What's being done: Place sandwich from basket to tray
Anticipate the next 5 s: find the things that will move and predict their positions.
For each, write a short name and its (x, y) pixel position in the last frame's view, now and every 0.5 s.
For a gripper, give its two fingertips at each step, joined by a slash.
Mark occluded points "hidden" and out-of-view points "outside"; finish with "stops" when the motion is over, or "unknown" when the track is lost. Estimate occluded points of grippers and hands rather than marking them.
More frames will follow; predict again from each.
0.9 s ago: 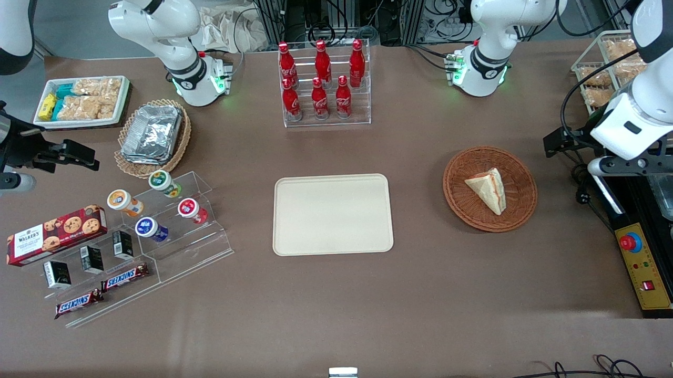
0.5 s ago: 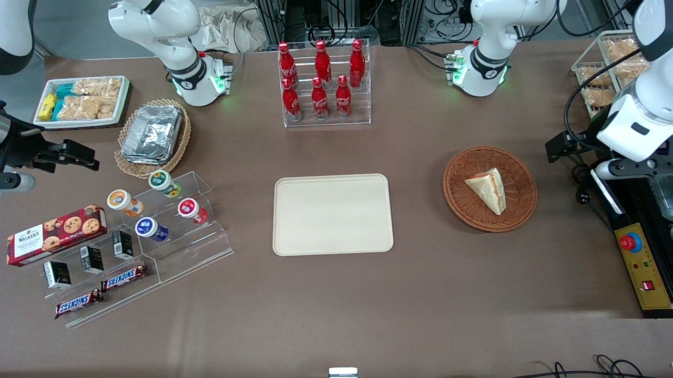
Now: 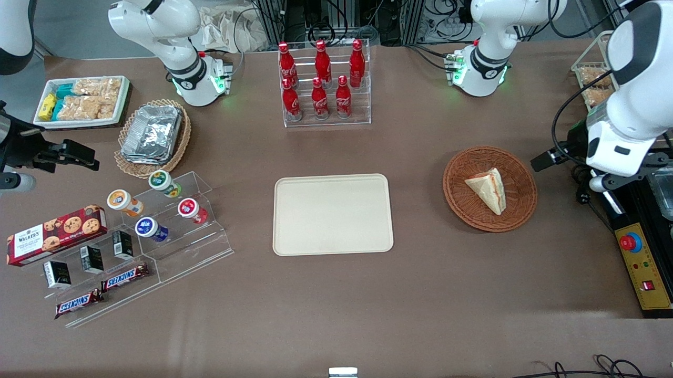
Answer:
triangular sandwich: (488, 190) (488, 190) (488, 190) (488, 190) (488, 190) (488, 190) (488, 190) (495, 189) (510, 182) (500, 170) (447, 175)
gripper: (535, 169)/(569, 153) (521, 167)/(547, 149) (514, 175)/(534, 155) (506, 182)/(523, 160) (494, 186)/(509, 165) (484, 188)/(499, 168) (484, 187)/(492, 175) (485, 186)/(490, 180) (507, 172)/(512, 168) (510, 156)/(518, 153) (432, 146)/(440, 145)

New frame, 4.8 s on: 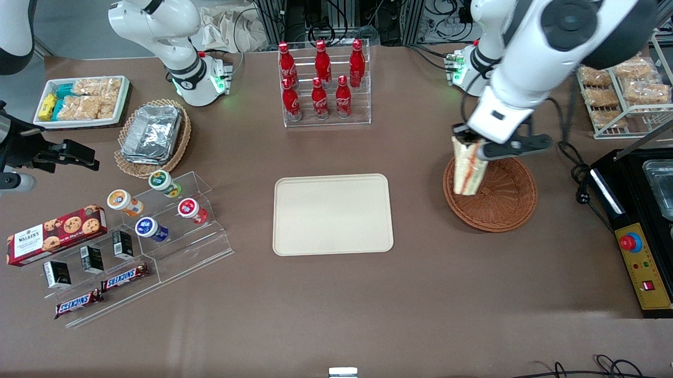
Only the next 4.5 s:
triangular sandwich: (468, 165) (419, 189) (384, 209) (379, 219) stops
gripper: (465, 147)/(473, 146) (403, 161)/(411, 160) (380, 193)/(387, 192) (374, 206)/(380, 205) (373, 210)/(379, 208) (363, 217)/(386, 210) (388, 209)/(417, 193) (457, 181)/(489, 167) (527, 142)/(566, 142) (542, 136)/(582, 138)

